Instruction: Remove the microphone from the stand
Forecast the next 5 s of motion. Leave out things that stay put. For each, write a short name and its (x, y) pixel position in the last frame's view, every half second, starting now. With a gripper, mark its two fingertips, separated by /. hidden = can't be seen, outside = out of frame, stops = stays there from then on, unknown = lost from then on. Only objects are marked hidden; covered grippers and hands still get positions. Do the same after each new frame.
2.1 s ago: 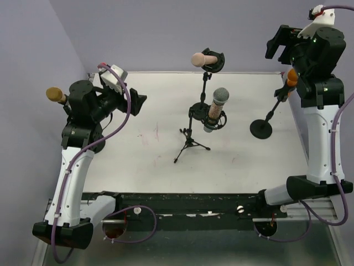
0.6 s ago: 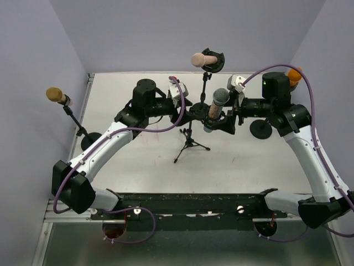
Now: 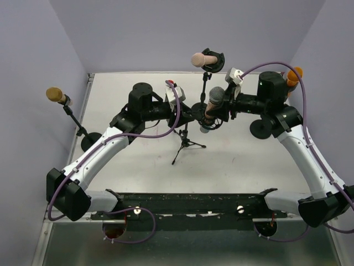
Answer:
glittery microphone with silver head: (212, 109) (196, 105) (195, 103) (197, 98) (200, 78) (204, 65) (200, 75) (190, 80) (160, 79) (130, 104) (124, 150)
black tripod stand with shock mount: (195, 132) (183, 133) stops
robot's left gripper: (192, 111)/(195, 118) (182, 106)/(188, 120) (188, 99)/(195, 112) (192, 101)/(197, 115) (191, 99)/(198, 115) (190, 87)/(200, 104) (183, 82)/(195, 101) (192, 83)/(198, 96) (174, 78)/(179, 85) (120, 135)/(128, 136) (123, 147)/(129, 150)
robot's right gripper: (207, 111)/(211, 102) (190, 108)/(193, 100) (189, 106)/(192, 98) (190, 101)/(194, 94) (195, 72)/(200, 63) (196, 69)/(200, 58) (192, 77)/(196, 67) (183, 83)/(184, 74) (185, 92)/(190, 73) (191, 101)/(199, 81) (193, 106)/(200, 86)

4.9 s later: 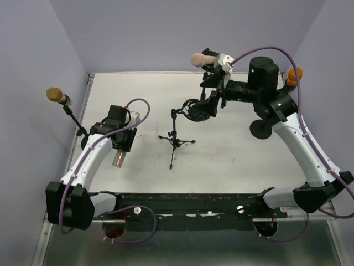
glittery microphone with silver head: (124, 145) (124, 161) stops
black tripod stand with shock mount: (181, 132) (181, 132) (181, 132) (181, 132) (181, 132) (181, 132) (183, 133) (186, 131) (187, 130) (188, 128) (189, 127)
robot's left gripper: (122, 147)/(129, 149) (120, 169)/(124, 174) (118, 162)/(127, 174) (134, 138)/(143, 152) (155, 127)/(164, 140) (157, 131)/(165, 146) (168, 130)/(171, 139) (174, 132)/(174, 132) (181, 131)/(181, 131) (177, 135)/(178, 127) (160, 133)/(165, 139)
robot's right gripper: (193, 105)/(200, 85) (193, 109)/(199, 89) (194, 112)/(200, 92) (186, 114)/(188, 92) (176, 120)/(176, 102) (177, 117)/(177, 109) (180, 118)/(180, 110) (181, 117)/(181, 110) (188, 117)/(188, 111) (187, 115)/(187, 110) (186, 114)/(186, 109)

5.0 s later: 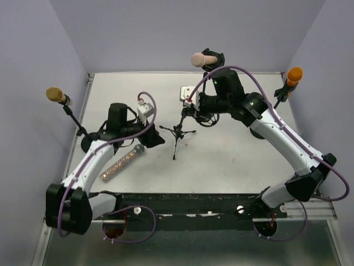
black tripod stand with shock mount: (189, 127) (188, 126) (188, 126) (188, 124) (190, 130) (188, 130) (187, 129) (187, 128) (187, 123) (188, 119) (189, 129)
robot's left gripper: (160, 133)/(165, 140) (170, 122)/(174, 131) (175, 126)/(176, 128) (175, 124)/(175, 124) (177, 130)/(177, 128) (169, 125)/(174, 121) (163, 129)/(169, 140) (171, 124)/(174, 131) (174, 126)/(175, 128) (176, 118)/(176, 117) (179, 133)/(181, 125)

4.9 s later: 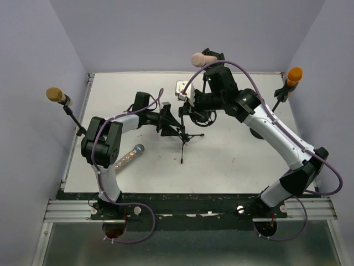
black tripod stand with shock mount: (189, 129) (189, 131) (186, 139) (186, 139) (185, 139) (179, 132) (165, 113) (159, 97) (159, 94) stops
robot's left gripper: (179, 133)/(181, 125) (168, 131)/(169, 120) (161, 118)/(167, 118) (177, 114)/(183, 123) (179, 119)/(181, 125) (181, 123)/(181, 124) (159, 103)/(160, 104) (144, 77)/(152, 82) (135, 76)/(150, 85) (166, 65)/(178, 83) (187, 64)/(199, 82)
robot's right gripper: (182, 113)/(182, 108) (176, 112)/(179, 95) (182, 102)/(187, 84) (193, 104)/(201, 87) (195, 102)/(204, 85) (195, 102)/(204, 85) (195, 101)/(203, 84) (196, 96)/(205, 79) (202, 73)/(215, 55) (233, 54)/(248, 44) (225, 66)/(239, 56)

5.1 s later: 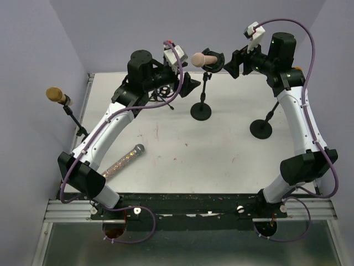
pale pink microphone: (204, 59) (204, 59) (204, 59) (206, 56) (186, 41) (160, 62) (167, 97) (175, 101) (176, 101) (176, 96) (175, 94)
robot's left gripper: (188, 64)/(200, 81) (194, 56)/(207, 72) (203, 47)/(216, 62) (207, 49)/(215, 57) (194, 30)/(203, 39) (172, 58)/(178, 68) (178, 90)/(182, 95) (188, 92)/(191, 98) (190, 92)/(192, 98) (189, 90)/(193, 99) (183, 90)/(186, 95)
robot's right gripper: (223, 66)/(237, 56) (218, 66)/(231, 56) (215, 64)/(226, 57) (215, 64)/(224, 59) (215, 64)/(223, 60) (218, 64)/(230, 55) (189, 85)/(195, 71) (180, 84)/(180, 74) (179, 84)/(178, 76) (178, 80)/(177, 75) (183, 70)/(184, 65)

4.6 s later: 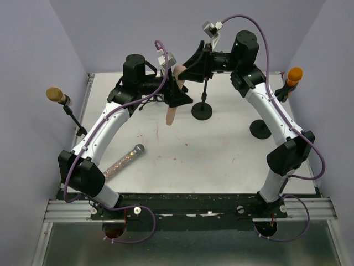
pale pink microphone: (175, 95) (175, 93) (161, 105) (125, 137) (119, 151) (120, 155) (121, 158) stops
robot's left gripper: (188, 89)/(192, 99) (183, 91)/(186, 95) (161, 100)/(165, 105) (123, 138)/(127, 143) (118, 152)/(122, 156) (118, 153)/(123, 158) (118, 155)/(124, 161) (113, 145)/(120, 151) (145, 110)/(157, 126) (153, 112)/(164, 126) (153, 112)/(164, 126)
robot's right gripper: (178, 75)/(178, 70) (183, 71)/(184, 66) (195, 100)/(201, 88) (203, 113)/(211, 102) (204, 116)/(212, 104) (205, 118)/(213, 107) (204, 118)/(212, 107) (205, 106)/(218, 98) (209, 95)/(224, 90) (200, 87)/(213, 82) (200, 84)/(204, 83)

